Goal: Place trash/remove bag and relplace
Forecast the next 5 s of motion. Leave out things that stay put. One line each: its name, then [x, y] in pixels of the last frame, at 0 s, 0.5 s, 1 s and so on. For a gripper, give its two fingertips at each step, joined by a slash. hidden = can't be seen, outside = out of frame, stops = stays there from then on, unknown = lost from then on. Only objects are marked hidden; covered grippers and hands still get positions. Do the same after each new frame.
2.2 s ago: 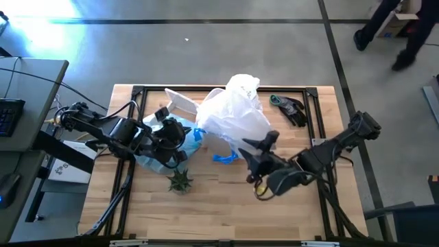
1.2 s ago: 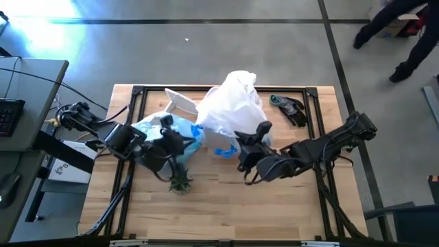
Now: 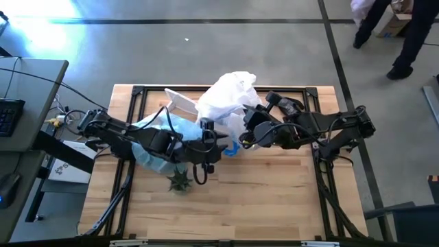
white trash bag with blue drawstring: [230, 106] [230, 106] [230, 105] [230, 104] [237, 105] [236, 103] [238, 104] [238, 104] [239, 106] [237, 106] [233, 104]
small white trash bin: [224, 121] [224, 121] [224, 120] [224, 120] [226, 119] [226, 118] [226, 117] [226, 117] [226, 117] [224, 115] [222, 111]
robot's left gripper: [228, 136]/[228, 144] [234, 128]/[233, 140] [241, 124]/[242, 134] [244, 132]/[244, 133] [241, 134]/[241, 134] [240, 134]/[240, 134] [238, 134]/[238, 134] [237, 134]/[237, 134] [237, 141]/[237, 141] [228, 138]/[228, 138] [224, 132]/[224, 132]
robot's right gripper: [243, 105]/[243, 105] [242, 107]/[242, 107] [242, 107]/[242, 107] [243, 106]/[243, 106] [254, 79]/[254, 79] [254, 82]/[254, 82] [261, 85]/[261, 85] [258, 92]/[258, 92] [260, 99]/[260, 99] [252, 102]/[252, 102] [251, 101]/[251, 101]

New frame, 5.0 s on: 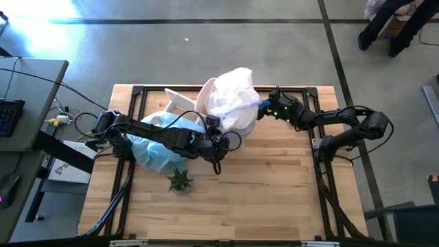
white trash bag with blue drawstring: [233, 104] [235, 102] [235, 102] [235, 102] [235, 102] [235, 101] [240, 99] [246, 104] [244, 109] stops
small white trash bin: [222, 111] [222, 111] [222, 111] [222, 111] [222, 111] [222, 111] [227, 110] [235, 115] [235, 120] stops
robot's left gripper: [224, 132]/[224, 132] [224, 134]/[224, 134] [223, 132]/[223, 132] [224, 132]/[224, 132] [224, 132]/[224, 132] [224, 130]/[224, 130] [222, 132]/[222, 132] [218, 137]/[218, 137] [224, 133]/[224, 133] [233, 113]/[236, 124] [239, 107]/[242, 119]
robot's right gripper: [251, 101]/[251, 101] [253, 99]/[256, 97] [262, 101]/[268, 98] [268, 116]/[271, 106] [243, 125]/[246, 115] [235, 133]/[236, 122] [243, 127]/[243, 126] [252, 132]/[252, 131] [255, 134]/[255, 134] [255, 134]/[255, 134] [250, 134]/[250, 134]

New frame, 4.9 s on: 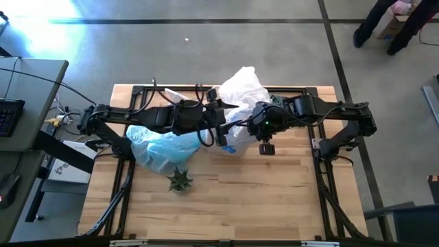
white trash bag with blue drawstring: [241, 109] [238, 110] [235, 110] [234, 108] [229, 108] [231, 108] [232, 110] [231, 110] [230, 111] stops
robot's left gripper: [239, 106]/[241, 118] [245, 108]/[247, 119] [241, 102]/[241, 105] [214, 102]/[214, 102] [196, 119]/[196, 119] [201, 107]/[201, 107] [200, 104]/[203, 107] [192, 99]/[198, 106] [185, 98]/[191, 107] [198, 108]/[203, 117] [200, 110]/[205, 119]
robot's right gripper: [251, 134]/[251, 134] [245, 138]/[245, 138] [244, 138]/[244, 138] [246, 136]/[246, 136] [247, 135]/[247, 135] [249, 141]/[249, 141] [252, 142]/[252, 142] [252, 142]/[252, 142] [254, 144]/[254, 144] [252, 142]/[252, 140] [250, 141]/[249, 131]

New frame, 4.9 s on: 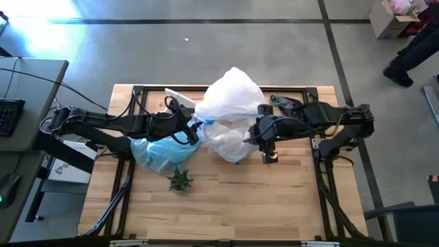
white trash bag with blue drawstring: [230, 115] [230, 114] [231, 114] [232, 114] [233, 115] [235, 116] [237, 118] [238, 121] [241, 124] [244, 125] [249, 124]
small white trash bin: [230, 122] [230, 122] [230, 122] [231, 122] [232, 122] [234, 123] [235, 123] [237, 124] [239, 126] [243, 127] [247, 127]
robot's left gripper: [200, 110]/[205, 119] [200, 110]/[205, 119] [200, 110]/[205, 119] [201, 111]/[206, 120] [201, 112]/[206, 121] [201, 112]/[206, 122] [200, 113]/[205, 122] [205, 125]/[209, 133] [210, 135]/[214, 144] [212, 139]/[216, 148] [212, 140]/[216, 149]
robot's right gripper: [250, 142]/[249, 133] [247, 129]/[247, 120] [244, 125]/[244, 117] [240, 113]/[241, 106] [238, 91]/[238, 91] [241, 76]/[241, 76] [234, 84]/[234, 84] [231, 89]/[231, 89] [235, 96]/[235, 96] [236, 97]/[236, 97] [245, 90]/[245, 90]

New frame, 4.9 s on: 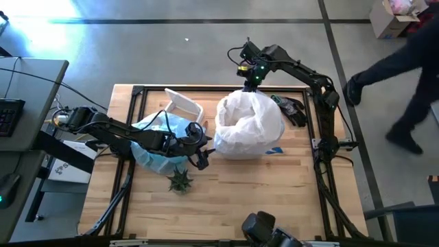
robot's right gripper: [245, 92]/[245, 92] [247, 87]/[248, 84] [260, 74]/[266, 68] [282, 79]/[289, 74] [290, 111]/[297, 106] [278, 116]/[283, 113] [274, 124]/[278, 121] [285, 121]/[287, 116] [284, 130]/[287, 127] [279, 133]/[281, 131] [278, 136]/[278, 136]

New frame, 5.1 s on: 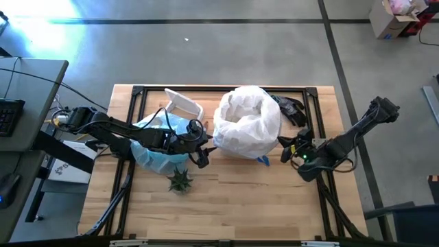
robot's left gripper: [213, 137]/[217, 147] [213, 138]/[216, 147] [208, 136]/[211, 145] [174, 119]/[180, 127] [171, 140]/[177, 147] [174, 115]/[176, 125] [174, 96]/[175, 103] [177, 86]/[177, 93] [179, 85]/[180, 92] [179, 82]/[180, 89] [179, 85]/[180, 92]
robot's right gripper: [278, 137]/[278, 137] [277, 140]/[278, 139] [276, 144]/[283, 138] [280, 157]/[283, 149] [286, 165]/[286, 153] [285, 159]/[286, 146] [281, 158]/[283, 146] stops

